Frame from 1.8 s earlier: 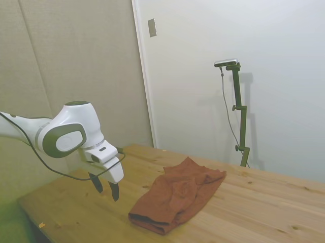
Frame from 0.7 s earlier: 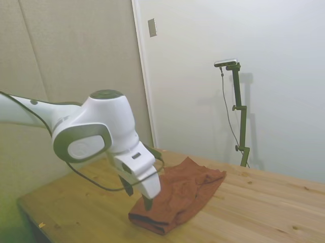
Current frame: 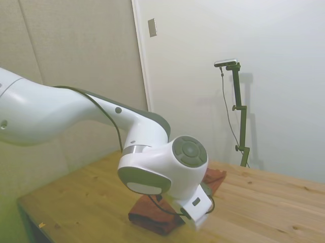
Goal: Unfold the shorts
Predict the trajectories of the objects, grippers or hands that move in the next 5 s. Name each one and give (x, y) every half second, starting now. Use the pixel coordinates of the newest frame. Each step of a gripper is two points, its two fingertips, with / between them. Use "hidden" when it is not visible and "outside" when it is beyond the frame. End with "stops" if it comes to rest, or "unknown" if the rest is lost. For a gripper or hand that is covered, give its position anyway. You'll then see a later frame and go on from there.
rust-brown shorts: (177, 195) (177, 195) (177, 195) (176, 195) (175, 195) (172, 195) (168, 196) (164, 196) (159, 196) stops
gripper: (179, 222)/(162, 202) (170, 216)/(154, 197) (167, 216)/(153, 199) (162, 211)/(155, 203) (153, 200)/(152, 199) (139, 201)/(139, 201) (125, 188)/(125, 188) (108, 180)/(108, 180) (110, 179)/(103, 179) (133, 168)/(119, 165) (196, 187)/(181, 173)

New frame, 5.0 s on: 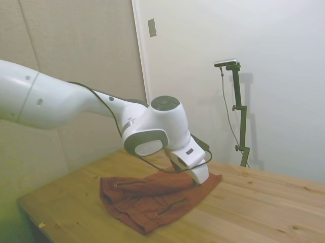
rust-brown shorts: (158, 196) (158, 196) (158, 196) (158, 196) (158, 196) (158, 196) (158, 195) (158, 192) (158, 190) stops
gripper: (196, 187)/(181, 173) (208, 191)/(195, 176) (207, 189)/(194, 174) (202, 188)/(191, 176) (199, 185)/(193, 179) (195, 180)/(195, 180) (184, 165)/(184, 165) (169, 153)/(169, 153) (162, 149)/(162, 149) (155, 149)/(155, 149) (155, 149)/(152, 147)

